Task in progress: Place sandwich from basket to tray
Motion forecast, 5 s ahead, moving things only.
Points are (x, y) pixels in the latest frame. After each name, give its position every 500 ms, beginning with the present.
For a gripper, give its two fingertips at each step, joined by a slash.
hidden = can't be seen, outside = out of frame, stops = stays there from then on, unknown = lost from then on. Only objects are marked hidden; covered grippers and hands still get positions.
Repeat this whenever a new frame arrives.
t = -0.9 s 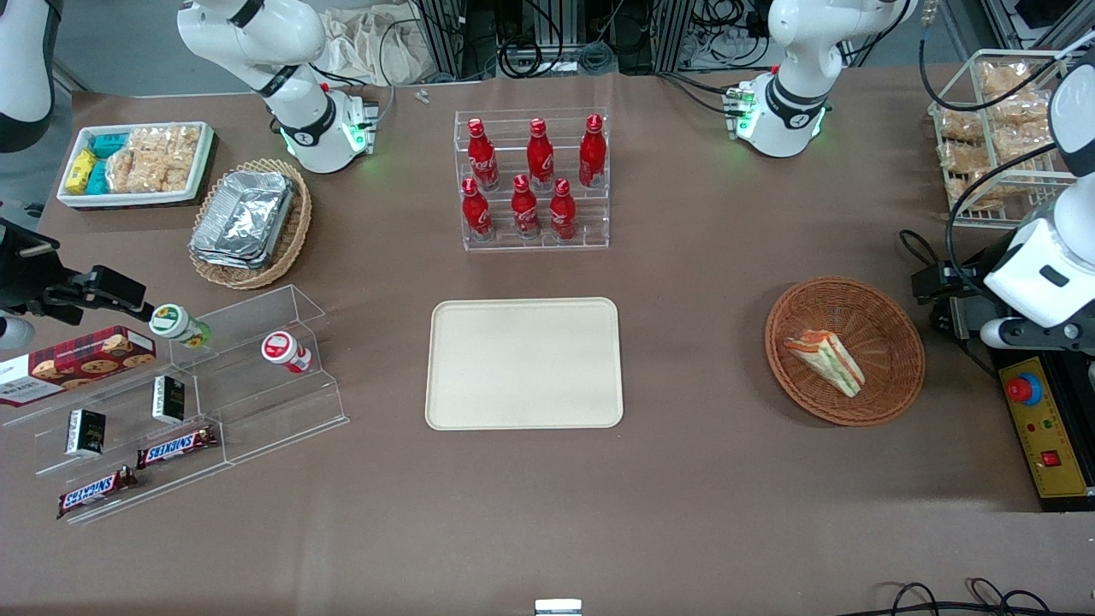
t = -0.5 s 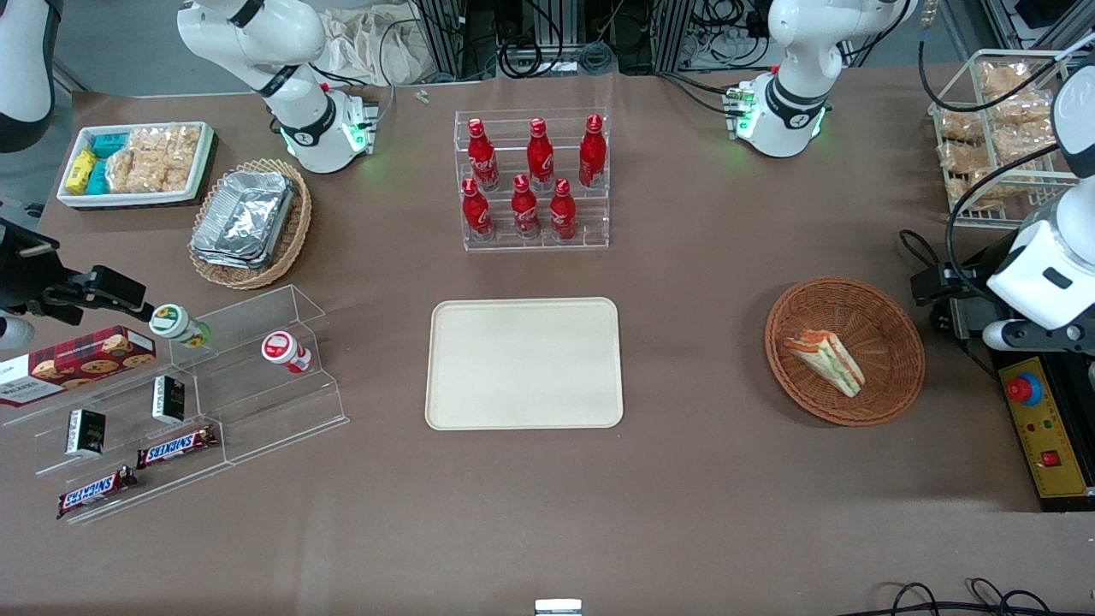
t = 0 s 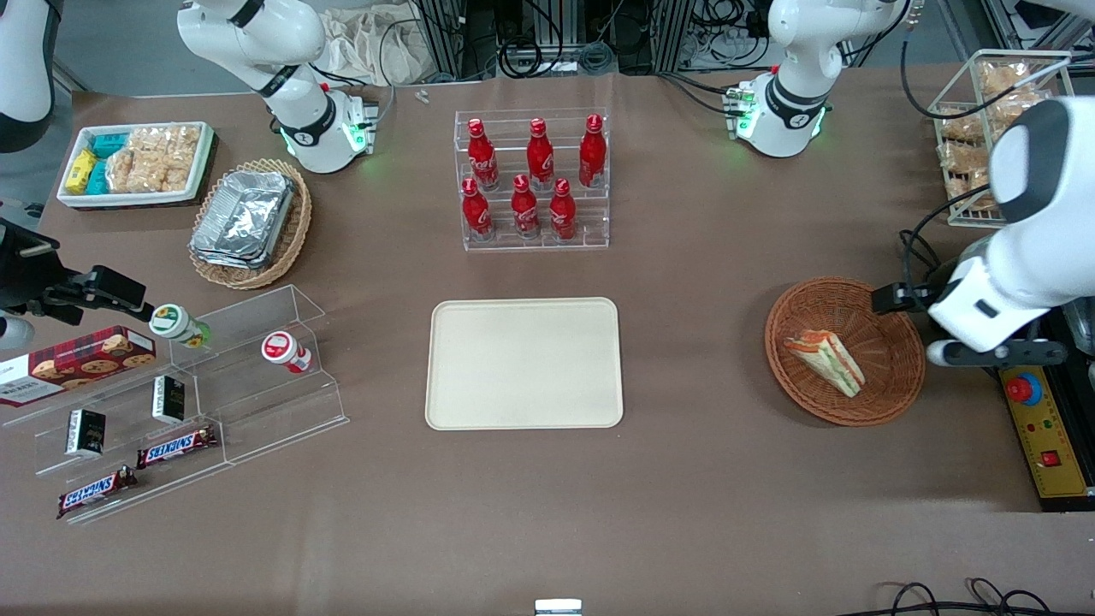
wrapped triangular sandwich: (828, 361) (828, 361) (828, 361) (828, 360) (827, 359) (827, 357) (828, 356) (857, 336) (853, 320) hidden hidden
gripper: (876, 314)/(941, 312) (836, 331)/(888, 319) (816, 361)/(862, 347) (813, 367)/(856, 351) (818, 370)/(860, 351) (822, 371)/(852, 354) (830, 365)/(838, 360) (867, 341)/(875, 337) (864, 324)/(874, 322) (705, 309)/(714, 310) (609, 337)/(617, 337)

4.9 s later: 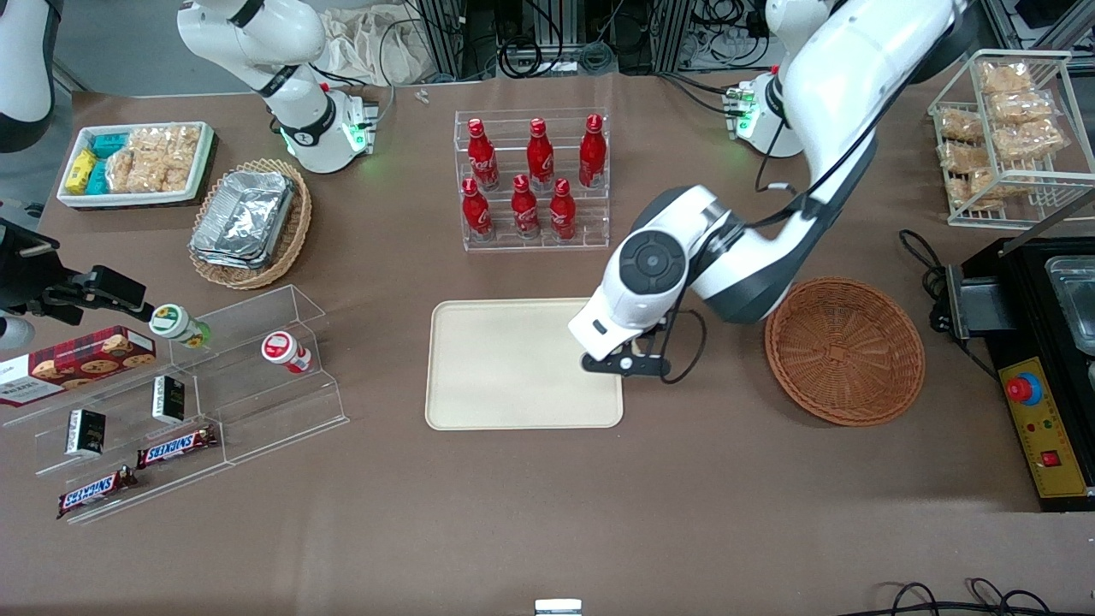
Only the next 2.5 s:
gripper: (613, 334)/(621, 334) (589, 351)/(597, 352) (581, 353)/(609, 353) (637, 346)/(689, 347) (756, 332)/(816, 336) (839, 305)/(909, 302)

